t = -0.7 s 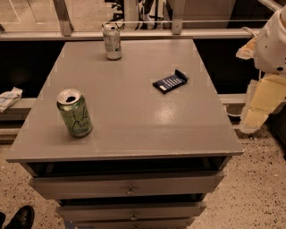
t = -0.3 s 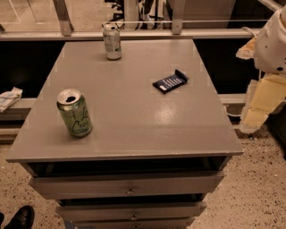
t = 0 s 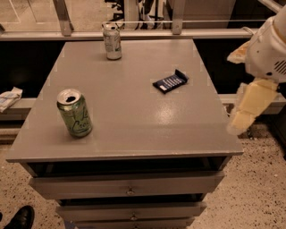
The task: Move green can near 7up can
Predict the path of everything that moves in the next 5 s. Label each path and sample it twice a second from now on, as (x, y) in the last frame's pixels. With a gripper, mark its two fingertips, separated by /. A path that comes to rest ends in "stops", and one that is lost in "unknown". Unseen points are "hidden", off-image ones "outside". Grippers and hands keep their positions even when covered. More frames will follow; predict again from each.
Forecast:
green soda can: (75, 113) (75, 113) (75, 113) (75, 113) (75, 113) (75, 113) (75, 113) (75, 112) (75, 108) (87, 99) (123, 78)
robot gripper: (232, 131)/(229, 59) (185, 133)/(190, 67) (143, 131)/(155, 69) (114, 130)/(131, 70) (107, 137)/(126, 76) (93, 134)/(114, 77) (79, 132)/(103, 77) (68, 127)/(93, 79) (66, 117)/(85, 86) (76, 105)/(92, 84) (114, 85)/(130, 64)

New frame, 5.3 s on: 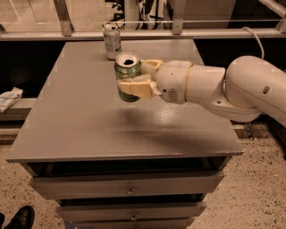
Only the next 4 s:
green soda can: (129, 77) (133, 72) (140, 58) (144, 44) (139, 38) (134, 40) (130, 43) (128, 44) (127, 46)
robot gripper: (119, 84)/(136, 63) (124, 80)/(141, 59) (131, 65)/(148, 46) (135, 48)/(151, 33) (131, 41)/(146, 28) (126, 41)/(141, 31) (122, 42)/(136, 34) (120, 46)/(136, 33) (118, 52)/(140, 30)

